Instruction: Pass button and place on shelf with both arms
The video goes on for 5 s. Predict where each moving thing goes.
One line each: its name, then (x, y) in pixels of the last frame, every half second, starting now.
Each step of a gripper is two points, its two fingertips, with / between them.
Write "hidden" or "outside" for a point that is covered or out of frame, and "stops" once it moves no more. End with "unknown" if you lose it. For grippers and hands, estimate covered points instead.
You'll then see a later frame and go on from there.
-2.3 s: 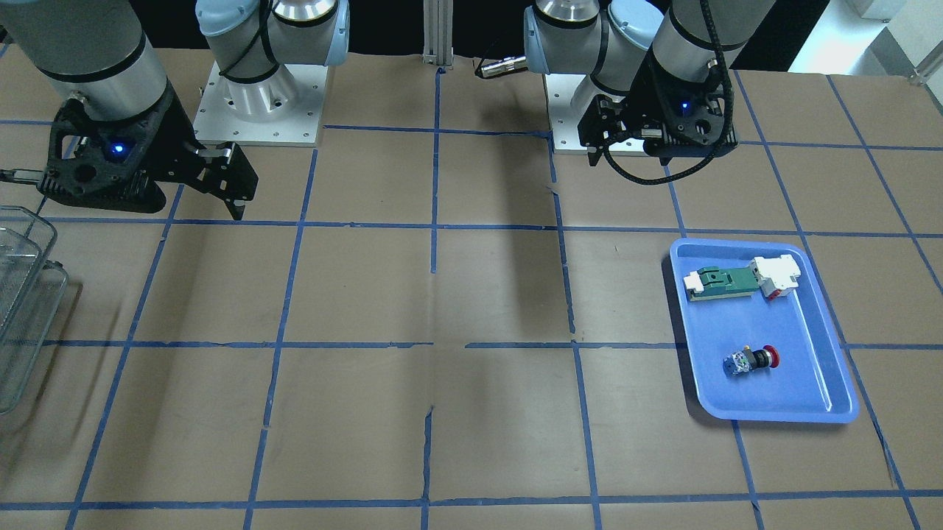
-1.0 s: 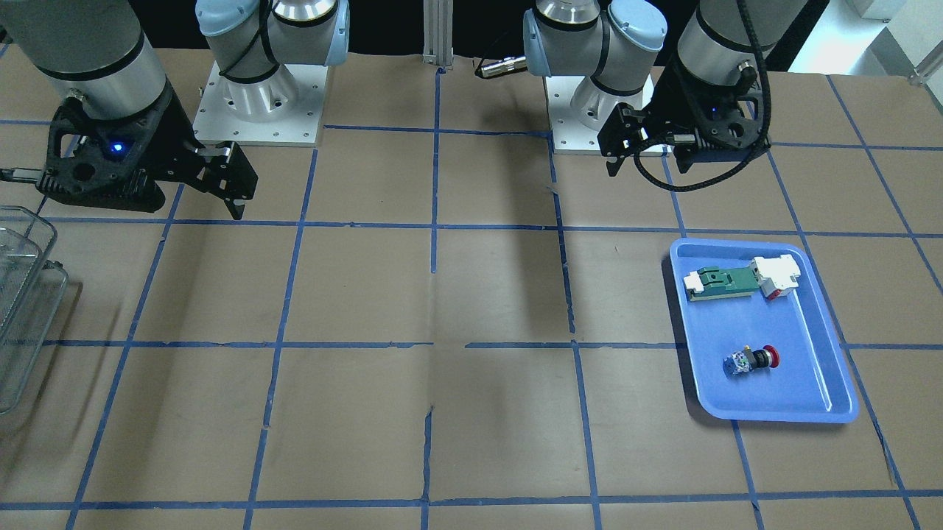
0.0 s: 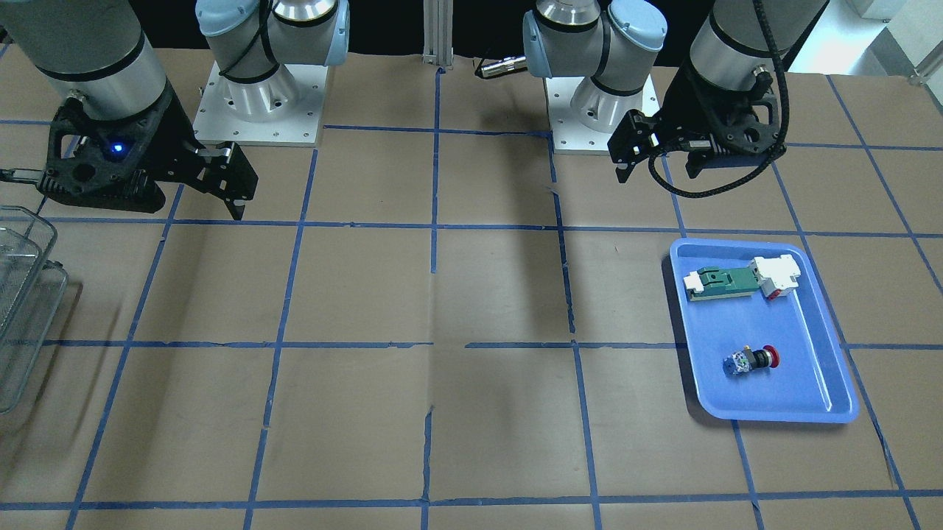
robot's left gripper: (686, 174)/(622, 178) (683, 172)/(619, 176) (694, 178)/(631, 184) (786, 191)/(733, 210) (869, 220)/(836, 252) (875, 261)/(865, 299) (840, 300)/(849, 344) (807, 334)/(828, 379) (792, 343)/(818, 390) (782, 333)/(811, 381) (772, 334)/(800, 382)

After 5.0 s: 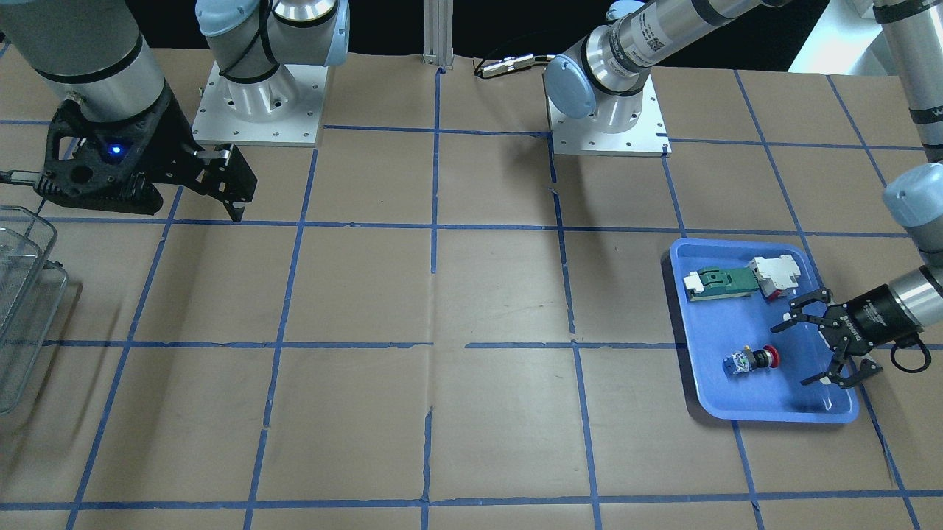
red-capped push button: (751, 359) (751, 359) (751, 359) (751, 359) (751, 359) (751, 359) (747, 356) (723, 342) (699, 328) (625, 295) (529, 254)
robot's left gripper: (772, 334)/(801, 382) (765, 336)/(791, 384) (762, 336)/(787, 384) (760, 337)/(785, 384) (759, 337)/(783, 384) (758, 342)/(777, 382) (757, 352)/(767, 373) (762, 347)/(772, 369) (728, 327)/(736, 350) (632, 297)/(636, 322) (538, 250)/(538, 275)
robot's right gripper: (237, 213)/(159, 207) (238, 214)/(160, 207) (239, 214)/(161, 207) (239, 214)/(161, 207) (239, 214)/(161, 207) (239, 214)/(161, 207) (239, 214)/(161, 208) (234, 215)/(156, 208) (225, 209)/(146, 201) (232, 195)/(150, 199) (269, 162)/(191, 191)

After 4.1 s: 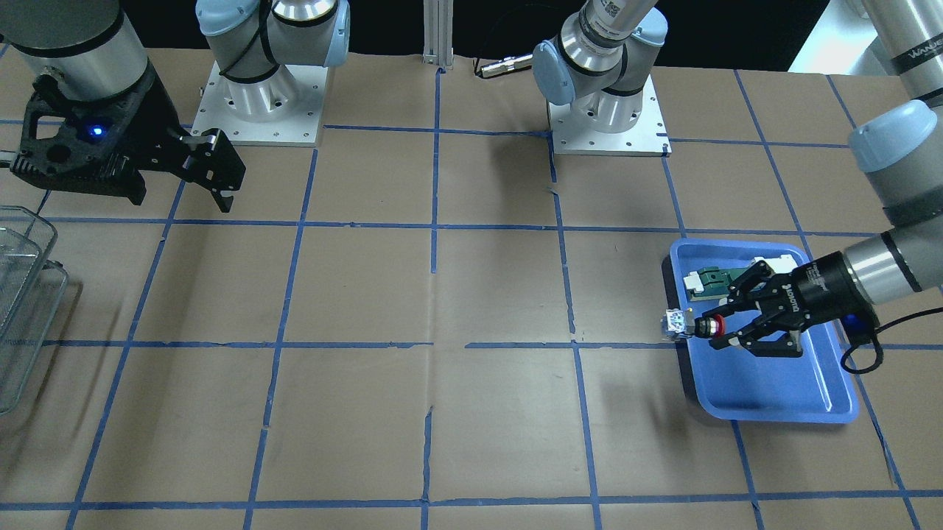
red-capped push button: (693, 324) (597, 283) (502, 243) (432, 239) (387, 228) (350, 209) (336, 201) (331, 195) (331, 193) (333, 192) (312, 198)
robot's left gripper: (705, 321)/(711, 345) (602, 283)/(605, 307) (516, 240)/(514, 264) (445, 237)/(444, 262) (396, 223)/(395, 248) (366, 205)/(364, 230) (355, 197)/(353, 221) (352, 194)/(350, 219) stops
robot's right gripper: (225, 205)/(146, 198) (236, 187)/(153, 197) (275, 155)/(199, 190) (290, 142)/(242, 194) (302, 143)/(282, 200) (301, 178)/(291, 236) (307, 160)/(296, 216) (315, 160)/(303, 214) (318, 163)/(305, 216) (316, 181)/(310, 207) (315, 182)/(311, 206)

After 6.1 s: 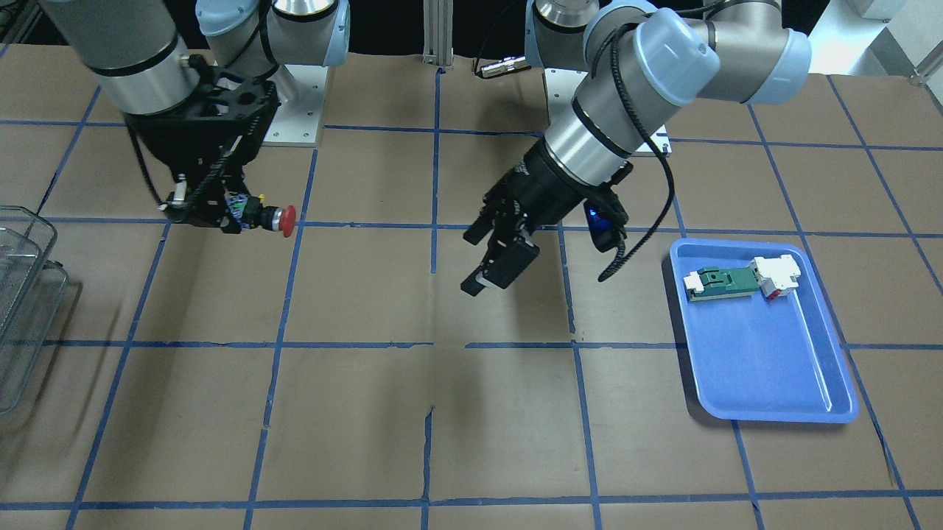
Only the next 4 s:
robot's left gripper: (470, 245)/(467, 292) (616, 265)/(595, 304) (689, 201)/(641, 230) (700, 181)/(641, 198) (700, 177)/(635, 177) (684, 164)/(619, 161) stops
robot's right gripper: (247, 203)/(237, 228) (78, 231)/(60, 256) outside outside outside (72, 214)/(13, 266) (259, 201)/(192, 239) (247, 203)/(165, 218) (228, 207)/(150, 206)

